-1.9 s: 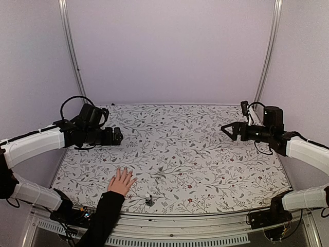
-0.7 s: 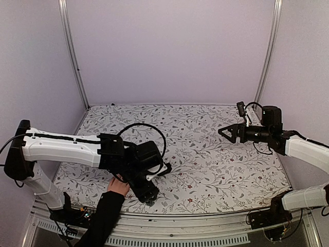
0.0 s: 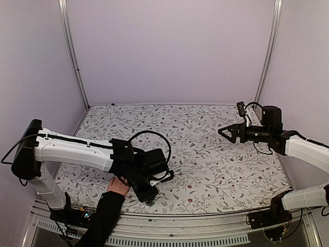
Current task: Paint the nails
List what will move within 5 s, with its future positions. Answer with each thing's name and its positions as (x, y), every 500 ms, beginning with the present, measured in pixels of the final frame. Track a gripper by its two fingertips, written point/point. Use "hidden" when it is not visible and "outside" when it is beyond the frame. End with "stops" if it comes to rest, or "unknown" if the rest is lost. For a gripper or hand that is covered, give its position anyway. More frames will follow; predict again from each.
dark nail polish bottle with white cap: (149, 200) (149, 200) (148, 199) (162, 187) (177, 189) (183, 195) hidden hidden hidden (191, 153) (199, 130)
robot's left gripper: (149, 194)/(153, 200) (148, 196)/(150, 201) (147, 196)/(148, 198) (161, 180)/(162, 183) (172, 184)/(171, 188) (177, 192)/(175, 197) (178, 191)/(176, 196) (180, 193)/(178, 198) (178, 184)/(172, 203) (154, 127)/(162, 150) (159, 117)/(174, 128)
robot's right gripper: (219, 131)/(228, 129) (219, 132)/(228, 130) (218, 132)/(226, 130) (212, 144)/(212, 133) (203, 182)/(194, 163) (193, 202)/(181, 187) (189, 209)/(180, 199) (186, 207)/(180, 201) (183, 206)/(178, 201) (189, 164)/(187, 157) (195, 139)/(196, 133)

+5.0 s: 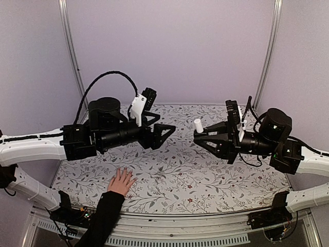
dark nail polish bottle with white cap: (199, 130) (193, 145) (190, 152) (188, 158) (189, 159) (189, 141) (190, 115) (191, 111) (193, 116) (192, 132) (190, 136)
robot's left gripper: (159, 117)/(174, 128) (166, 116)/(169, 138) (181, 144)/(177, 160) (188, 144)/(185, 159) (190, 154)/(189, 159) (190, 137)/(190, 142) (191, 110)/(193, 112) (191, 106)/(193, 108) (182, 115)/(190, 125) (185, 123)/(184, 138) (192, 133)/(192, 141)
robot's right gripper: (195, 139)/(196, 133) (190, 149)/(190, 142) (187, 165)/(184, 158) (188, 169)/(184, 162) (188, 169)/(183, 163) (186, 154)/(183, 148) (184, 123)/(185, 118) (185, 116)/(189, 113) (187, 121)/(191, 118) (186, 141)/(187, 135) (185, 149)/(184, 143)

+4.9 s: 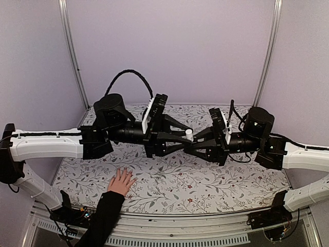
dark nail polish bottle with white cap: (190, 139) (189, 130) (189, 123) (189, 122) (190, 122) (190, 122) (191, 122) (188, 134) (185, 146) (183, 139) (183, 130)
robot's left gripper: (192, 132)/(191, 143) (191, 125)/(192, 129) (191, 115)/(193, 117) (191, 117)/(193, 119) (191, 118)/(193, 120) (191, 117)/(193, 119) (185, 115)/(192, 123) (184, 127)/(184, 141) (186, 142)/(185, 148) (183, 133)/(184, 136) (184, 123)/(186, 125)
robot's right gripper: (185, 148)/(184, 142) (184, 139)/(185, 134) (184, 127)/(187, 123) (184, 129)/(188, 123) (184, 130)/(187, 126) (185, 128)/(188, 124) (186, 124)/(189, 121) (182, 145)/(182, 139) (180, 159)/(178, 154) (178, 149)/(178, 144) (179, 136)/(181, 132)

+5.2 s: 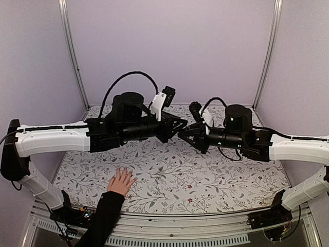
dark nail polish bottle with white cap: (184, 128) (182, 130) (181, 136) (180, 142) (181, 135) (186, 130) (189, 127) (190, 123) (189, 129) (183, 147) (183, 148)
robot's left gripper: (183, 121)/(185, 123) (174, 122)/(178, 132) (180, 137)/(179, 145) (181, 140)/(181, 144) (182, 129)/(183, 132) (187, 125)/(188, 127) (189, 121)/(191, 123) (172, 113)/(184, 122) (171, 119)/(176, 137) (184, 139)/(182, 149) (185, 141)/(185, 145)
robot's right gripper: (179, 134)/(182, 130) (176, 143)/(178, 138) (178, 158)/(176, 153) (177, 156)/(175, 151) (177, 143)/(178, 139) (183, 138)/(185, 133) (186, 132)/(188, 128) (186, 127)/(188, 123) (184, 138)/(185, 133) (180, 159)/(178, 153) (180, 160)/(178, 155)

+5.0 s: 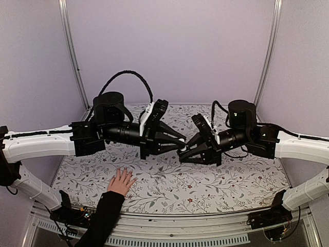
dark nail polish bottle with white cap: (184, 148) (184, 130) (185, 126) (186, 128) (183, 142) (182, 150) (182, 132) (185, 122) (185, 122) (183, 130) (180, 146)
robot's left gripper: (185, 140)/(185, 144) (184, 122)/(185, 124) (183, 119)/(185, 120) (171, 111)/(177, 121) (178, 134)/(176, 148) (183, 146)/(182, 151) (184, 128)/(185, 131) (185, 117)/(187, 119) (182, 119)/(187, 124) (177, 131)/(179, 141) (177, 143)/(175, 154)
robot's right gripper: (180, 159)/(178, 153) (180, 137)/(182, 132) (181, 132)/(184, 128) (182, 135)/(184, 130) (179, 155)/(177, 150) (179, 161)/(177, 156) (178, 141)/(179, 136) (180, 129)/(183, 125) (181, 129)/(183, 125) (177, 144)/(178, 138) (177, 159)/(175, 153)

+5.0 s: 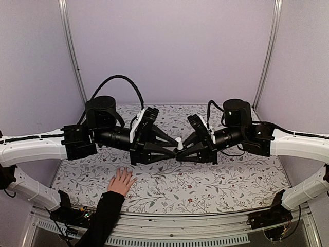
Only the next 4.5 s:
dark nail polish bottle with white cap: (180, 147) (180, 153) (181, 155) (180, 150) (181, 136) (183, 123) (185, 120) (183, 139) (180, 152) (179, 147)
robot's left gripper: (177, 143)/(175, 154) (174, 143)/(172, 154) (178, 146)/(176, 156) (181, 149)/(180, 153) (181, 130)/(182, 133) (183, 120)/(185, 122) (174, 117)/(181, 126) (171, 133)/(170, 148) (180, 142)/(177, 153) (180, 146)/(180, 150)
robot's right gripper: (177, 159)/(175, 153) (177, 165)/(175, 159) (178, 168)/(175, 162) (176, 164)/(174, 158) (175, 143)/(176, 138) (178, 131)/(180, 126) (179, 128)/(181, 123) (178, 151)/(178, 145) (176, 166)/(173, 161) (176, 165)/(173, 160)

